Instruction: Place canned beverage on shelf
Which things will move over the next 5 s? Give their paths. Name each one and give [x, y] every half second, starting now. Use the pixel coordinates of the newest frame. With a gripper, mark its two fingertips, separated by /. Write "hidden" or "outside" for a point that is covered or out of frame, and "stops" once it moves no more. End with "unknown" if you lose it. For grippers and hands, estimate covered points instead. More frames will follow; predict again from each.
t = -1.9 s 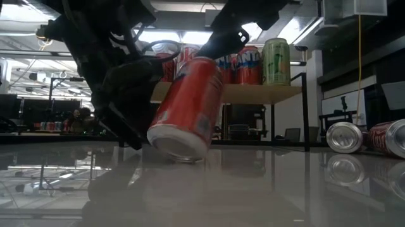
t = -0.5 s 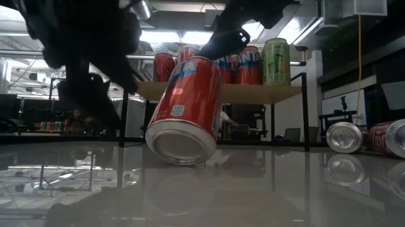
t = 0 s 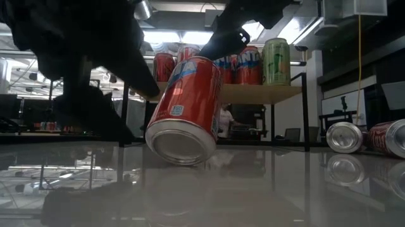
red Fanta can: [187, 110] [190, 110] [201, 107] [208, 107] [210, 107] [210, 107] [210, 107] [213, 106] [211, 107] [213, 106] [214, 106]
robot's left gripper: [134, 140]/[155, 95] [140, 161]/[165, 126] [152, 155]/[178, 130] [154, 155]/[177, 133] [149, 140]/[162, 124] [163, 126]/[183, 116] [174, 116]/[193, 100] [166, 119]/[182, 102] [159, 119]/[171, 98] [165, 114]/[183, 99] [170, 114]/[191, 100]
robot's right gripper: [220, 24]/[200, 60] [222, 21]/[200, 59] outside/[203, 48] outside/[207, 34] outside/[271, 48] [332, 18]/[268, 71] [266, 43]/[238, 75] [252, 56]/[235, 79] [258, 69]/[241, 86] [287, 29]/[255, 66] [277, 53]/[246, 84]

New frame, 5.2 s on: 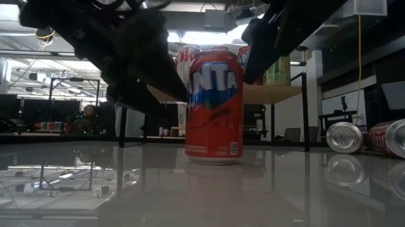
red Fanta can: [215, 106] [213, 106] [213, 106] [213, 106] [213, 106] [213, 106] [216, 84] [219, 61] [222, 39] [226, 47] [229, 56]
robot's left gripper: [168, 116]/[187, 99] [158, 115]/[171, 92] [154, 113]/[164, 89] [154, 113]/[164, 89] [154, 113]/[164, 89] [154, 113]/[164, 89] [155, 112]/[166, 88] [155, 111]/[167, 88] [157, 109]/[170, 86] [158, 109]/[172, 87] [161, 109]/[176, 88]
robot's right gripper: [270, 59]/[244, 85] [263, 68]/[243, 86] [227, 4]/[219, 32] [211, 22]/[209, 45] [206, 54]/[207, 72] [204, 69]/[207, 82] [202, 74]/[205, 82] [208, 38]/[210, 54] [223, 12]/[225, 27] [226, 19]/[228, 30] [227, 39]/[230, 46]

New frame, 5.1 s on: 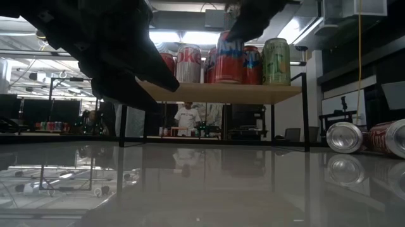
robot's right gripper: [226, 41]/[229, 47] [226, 41]/[229, 47] [226, 41]/[229, 47] [226, 43]/[230, 48] [226, 42]/[231, 47] [246, 11]/[248, 23] outside/[294, 11] [341, 36]/[352, 42] [379, 96]/outside [381, 130]/outside [378, 133]/outside

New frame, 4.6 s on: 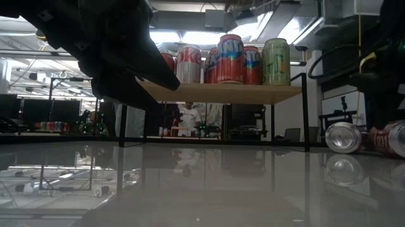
red Coca-Cola can: [391, 138] [392, 138] [376, 130] [335, 110] [294, 90] [260, 76] [235, 48] [221, 15] hidden hidden hidden
can with silver lid: [346, 137] [343, 137] [340, 137] [336, 137] stops
robot's left gripper: [161, 109]/[177, 86] [161, 109]/[177, 87] [161, 109]/[177, 87] [161, 109]/[176, 87] [159, 101]/[154, 66] [169, 71]/[162, 26] [166, 35]/outside outside outside outside outside
robot's right gripper: [379, 130]/outside [380, 137]/outside [383, 159]/outside [372, 162]/outside [296, 100]/[320, 135] [259, 75]/[278, 114] [235, 25]/[240, 68] outside/[218, 1] outside outside outside

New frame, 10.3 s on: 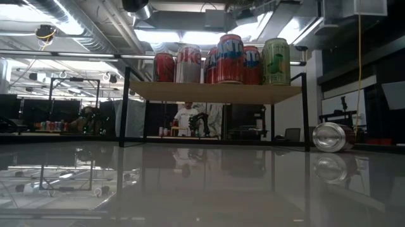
red Coca-Cola can: hidden hidden hidden hidden hidden hidden [182, 25] [182, 51] [177, 56] [177, 57] [182, 57]
robot's left gripper: outside outside outside outside outside outside [181, 29]/[179, 11] [182, 55]/[181, 46] [181, 56]/[180, 47] [182, 56]/[181, 47] [186, 54]/[186, 45]
robot's right gripper: outside outside outside outside outside outside/[270, 19] outside/[269, 20] outside/[258, 28] [252, 26]/[248, 48] stops

